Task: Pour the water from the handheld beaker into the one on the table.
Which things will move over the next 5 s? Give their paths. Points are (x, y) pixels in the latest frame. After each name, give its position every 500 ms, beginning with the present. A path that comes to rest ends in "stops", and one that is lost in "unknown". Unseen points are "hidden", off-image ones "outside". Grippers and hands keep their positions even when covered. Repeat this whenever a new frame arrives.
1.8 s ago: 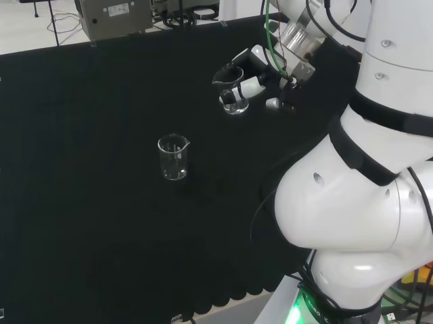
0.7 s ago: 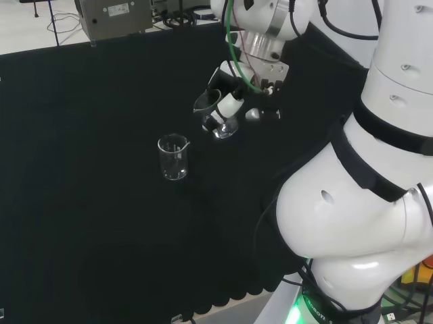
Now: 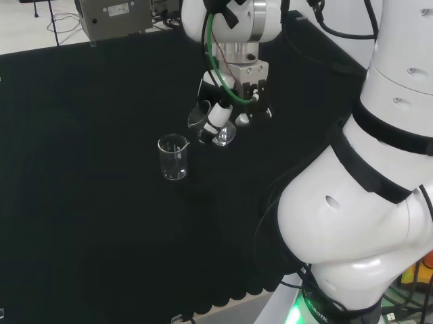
clear glass beaker: (211, 124) (208, 125) (205, 126) (201, 126) (197, 127) (195, 127) (194, 127) (195, 126) stops
robot's hand: (199, 129) (197, 131) (191, 133) (187, 134) (187, 135) (187, 137) (185, 136) (187, 135) (189, 134) stops

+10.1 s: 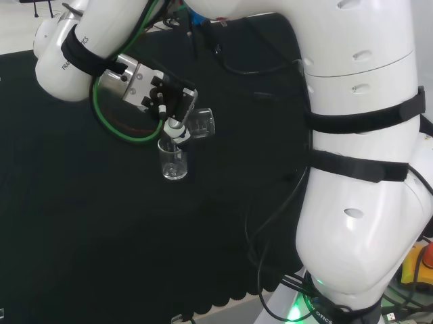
clear glass beaker: (191, 126) (191, 126) (191, 126) (191, 126) (192, 125) (192, 125) (193, 125) (195, 124) (196, 123) (196, 119) (199, 115)
robot's hand: (186, 132) (187, 133) (187, 133) (187, 132) (187, 132) (187, 132) (188, 132) (190, 130) (190, 130) (189, 126) (190, 120)

